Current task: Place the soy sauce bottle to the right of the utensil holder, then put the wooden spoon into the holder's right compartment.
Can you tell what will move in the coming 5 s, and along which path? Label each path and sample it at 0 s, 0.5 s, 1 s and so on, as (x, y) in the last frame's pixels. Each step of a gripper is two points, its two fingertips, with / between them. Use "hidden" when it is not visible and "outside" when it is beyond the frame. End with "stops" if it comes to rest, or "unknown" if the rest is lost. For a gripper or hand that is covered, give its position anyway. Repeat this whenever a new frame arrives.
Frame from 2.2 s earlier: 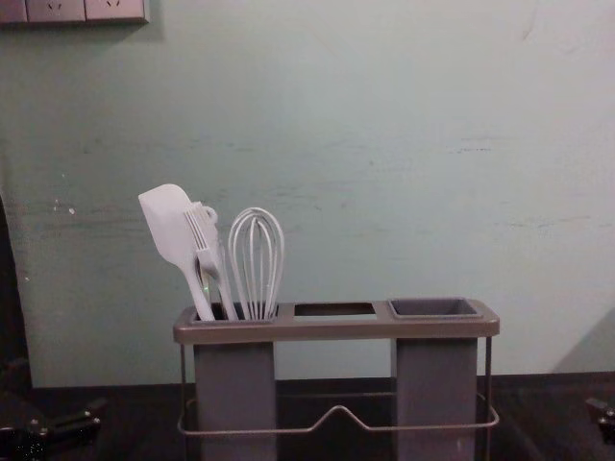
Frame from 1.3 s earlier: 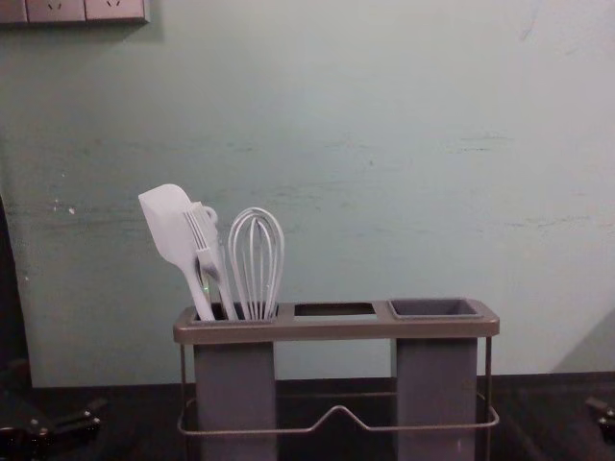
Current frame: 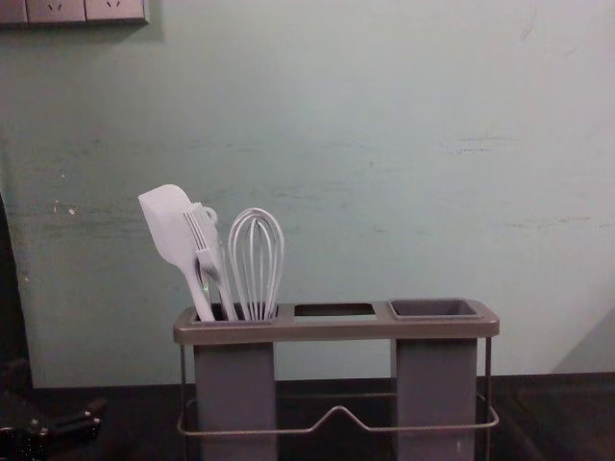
soy sauce bottle with red cap: hidden hidden hidden hidden hidden hidden hidden hidden hidden (611, 432) (601, 398)
right gripper: outside outside outside outside (600, 410)/(613, 386) (580, 406)/(613, 385) (588, 395)/(613, 380) (599, 385)/(613, 374) (610, 368)/(613, 361) (609, 337)/(613, 330) (589, 308)/(612, 298)

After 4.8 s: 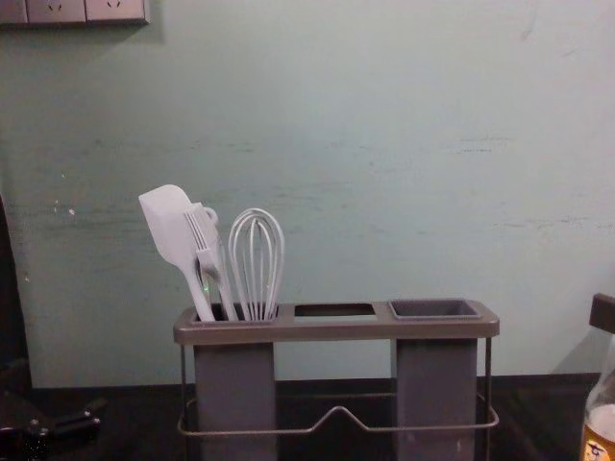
soy sauce bottle with red cap: (607, 405) (591, 387) (574, 386) (563, 384) (553, 382) (548, 381) (547, 384) (539, 388) (529, 387) (537, 389) (534, 389)
right gripper: (600, 311)/(613, 304) (574, 303)/(607, 289) (549, 309)/(582, 296) (538, 307)/(570, 295) (531, 303)/(562, 293) (527, 302)/(558, 293) (527, 304)/(559, 294) (524, 292)/(566, 281) (530, 254)/(596, 238) (519, 305)/(593, 274) (503, 368)/(582, 327)

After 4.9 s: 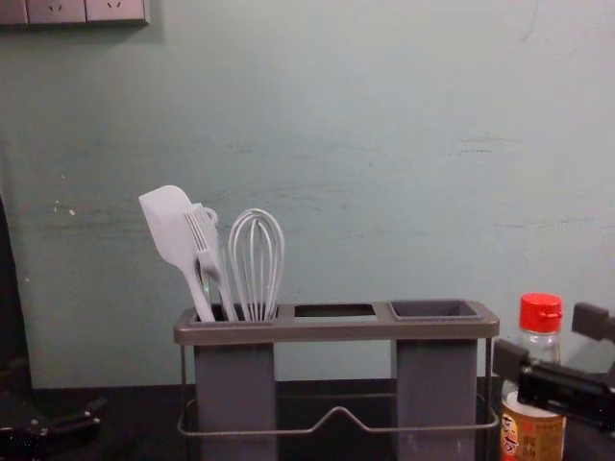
right gripper: (504, 359)/(583, 320) (498, 404)/(577, 358) (495, 443)/(572, 397) (503, 458)/(574, 434) outside outside outside outside outside outside outside

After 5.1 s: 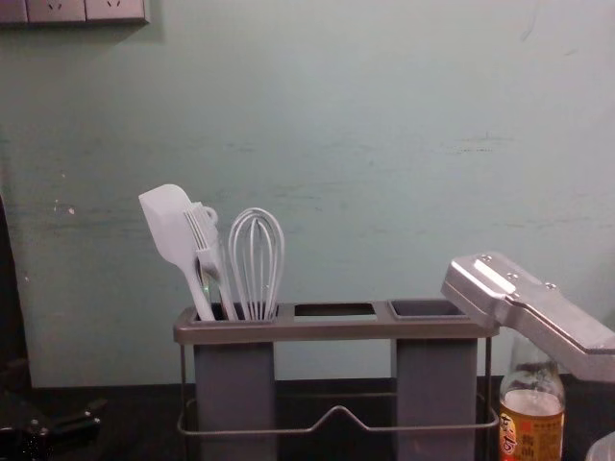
wooden spoon: hidden hidden (457, 432) (513, 381) (549, 329) (554, 319) (554, 320) (548, 273) (499, 183) (446, 146) (436, 188)
right gripper: outside outside (404, 449)/(476, 418) (443, 359)/(523, 324) (479, 275)/(568, 241) (485, 259)/(577, 226) (485, 260)/(576, 226) (479, 197)/(567, 168) (440, 96)/(514, 80) (393, 63)/(460, 52) (386, 107)/(451, 96)

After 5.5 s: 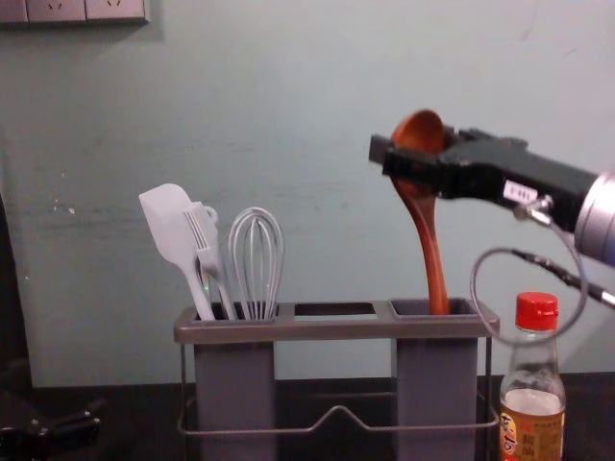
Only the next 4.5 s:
wooden spoon: (427, 230) (425, 277) (425, 301) (409, 310) stops
right gripper: (379, 150)/(442, 139) (377, 201)/(440, 188) (379, 227)/(440, 213) (375, 188)/(443, 169) (391, 129)/(465, 103) (526, 112)/(612, 90) (578, 269)/(613, 248) (568, 340)/(613, 317) stops

